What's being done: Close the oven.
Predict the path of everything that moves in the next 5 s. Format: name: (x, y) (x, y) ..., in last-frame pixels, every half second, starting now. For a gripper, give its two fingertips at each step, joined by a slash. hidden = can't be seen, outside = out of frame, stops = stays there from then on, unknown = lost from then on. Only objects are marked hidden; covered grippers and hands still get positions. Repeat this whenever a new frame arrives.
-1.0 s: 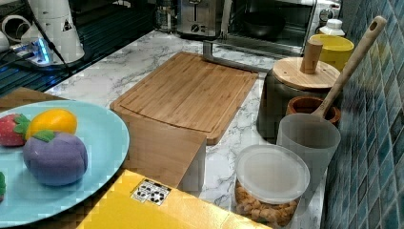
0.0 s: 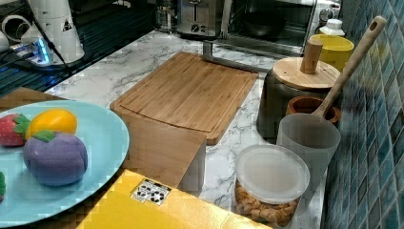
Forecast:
toaster oven glass door: (252, 54) (252, 54) (252, 54) (252, 54) (252, 54) (252, 54) (252, 54) (252, 54) (252, 54) (252, 53) (255, 45)
robot gripper: outside outside (225, 40)/(237, 42) (223, 44)/(235, 47) (221, 52)/(232, 54) (219, 60)/(228, 62) (220, 65)/(228, 67) (224, 66)/(233, 68) (229, 66)/(237, 68) (227, 64)/(236, 66) (229, 50)/(238, 52)

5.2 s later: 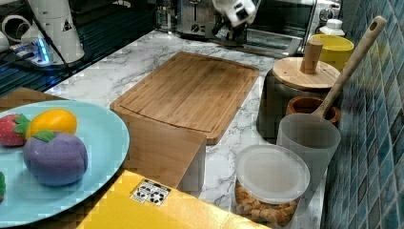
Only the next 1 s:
toaster oven glass door: (257, 42) (261, 34) (264, 27)

